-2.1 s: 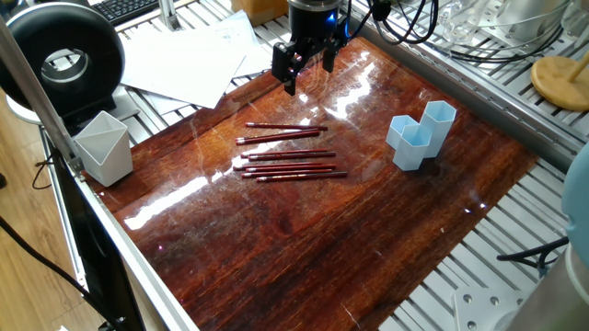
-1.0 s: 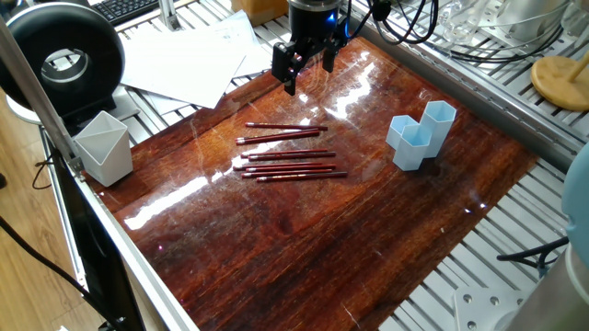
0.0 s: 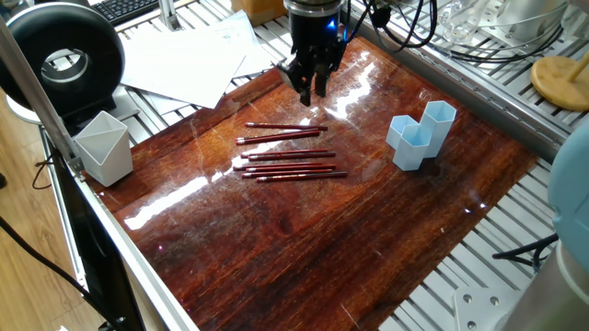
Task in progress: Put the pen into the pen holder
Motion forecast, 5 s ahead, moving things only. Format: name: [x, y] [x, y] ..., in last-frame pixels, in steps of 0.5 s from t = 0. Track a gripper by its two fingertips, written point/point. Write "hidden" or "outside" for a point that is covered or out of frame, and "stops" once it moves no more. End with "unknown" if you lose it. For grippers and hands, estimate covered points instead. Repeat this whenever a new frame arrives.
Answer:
gripper: [313, 99]/[314, 99] [318, 105]/[319, 105] [317, 116]/[320, 115] [319, 125]/[323, 122] [323, 131]/[327, 126] [321, 133]/[326, 129] [317, 137]/[322, 132] [306, 134]/[315, 126] [306, 136]/[316, 123] [316, 142]/[325, 126] [291, 153]/[300, 139]

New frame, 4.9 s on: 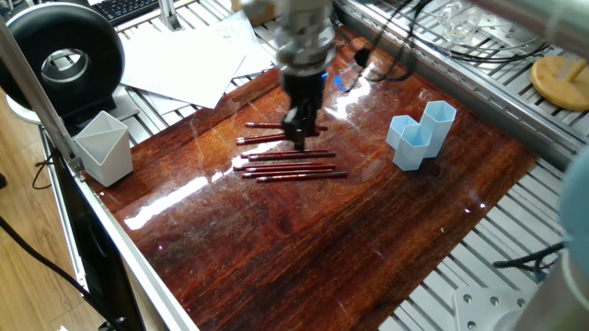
gripper: [301, 149]/[311, 133] [288, 158]/[297, 145] [318, 159]/[325, 143] [318, 158]/[325, 141] [298, 165]/[305, 151] [294, 171]/[303, 150] [282, 181]/[289, 165] [280, 185]/[285, 170] [280, 186]/[285, 172] [279, 188]/[284, 174] [279, 191]/[283, 177]

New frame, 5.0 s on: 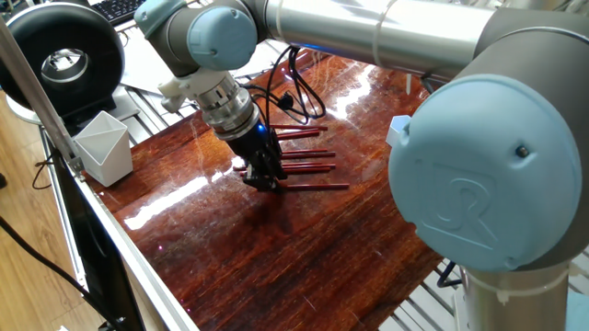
dark red pencil: [303, 188] [303, 188] [301, 179] [299, 169] [301, 154] [326, 104] [323, 100] [337, 93] [348, 86] [359, 87] [378, 89]
gripper: [279, 191]/[284, 177] [279, 191]/[283, 178] [277, 185]/[278, 184] [272, 180]/[272, 180] [278, 152]/[278, 152] [299, 105]/[299, 105] [299, 98]/[299, 98] [299, 96]/[299, 95] [323, 82]/[323, 82] [337, 82]/[337, 82] [358, 84]/[358, 83]

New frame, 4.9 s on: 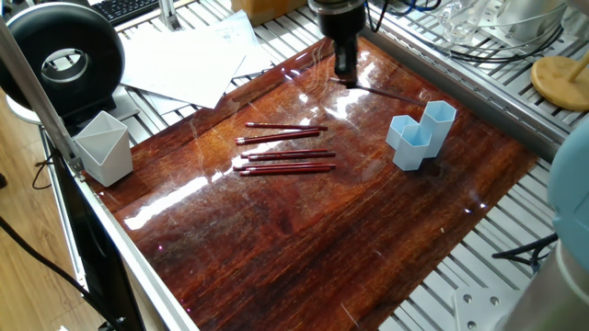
dark red pencil: [375, 91] [387, 85] [393, 85] [398, 85] [398, 84] [397, 83] [419, 85] [444, 88] [452, 91] [460, 94] [461, 79]
gripper: [354, 85]/[354, 85] [365, 75]/[365, 75] [370, 73]/[370, 72] [374, 78]/[374, 77] [373, 76]/[373, 76] [373, 73]/[373, 72] [386, 80]/[386, 79] [425, 78]/[425, 78] [421, 81]/[421, 81] [431, 86]/[431, 86] [424, 85]/[424, 85]

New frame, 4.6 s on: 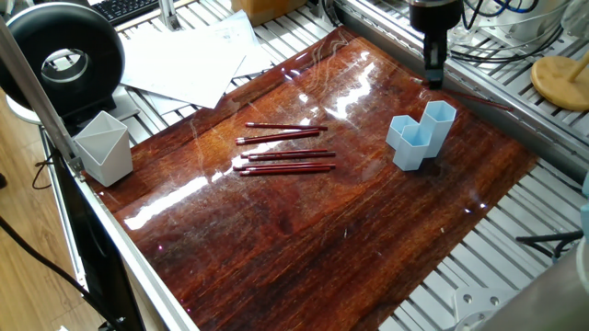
dark red pencil: [462, 95] [461, 75] [460, 56] [437, 31] [421, 25] [412, 28] [407, 36] [408, 47] [411, 56] [415, 62] [421, 67]
gripper: [434, 87]/[434, 87] [418, 85]/[418, 84] [434, 51]/[434, 51] [408, 18]/[408, 18] [398, 13]/[398, 13] [387, 12]/[387, 11] [393, 20]/[393, 19] [400, 34]/[400, 34] [403, 43]/[403, 43] [407, 49]/[407, 48] [413, 54]/[413, 54]

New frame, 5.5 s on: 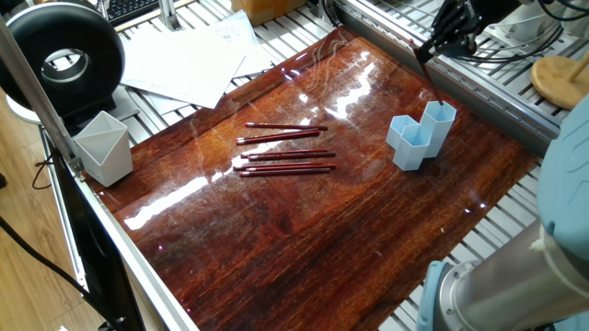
dark red pencil: [426, 72] [428, 74] [425, 73] [422, 72] [422, 75] [427, 91] [431, 109] stops
gripper: [418, 59]/[418, 58] [420, 60]/[420, 60] [416, 55]/[416, 55] [413, 55]/[413, 55] [413, 57]/[414, 51] [417, 57]/[419, 51] [432, 62]/[433, 55] [430, 73]/[432, 66] [395, 85]/[398, 75] [369, 100]/[371, 93] [443, 91]/[442, 78]

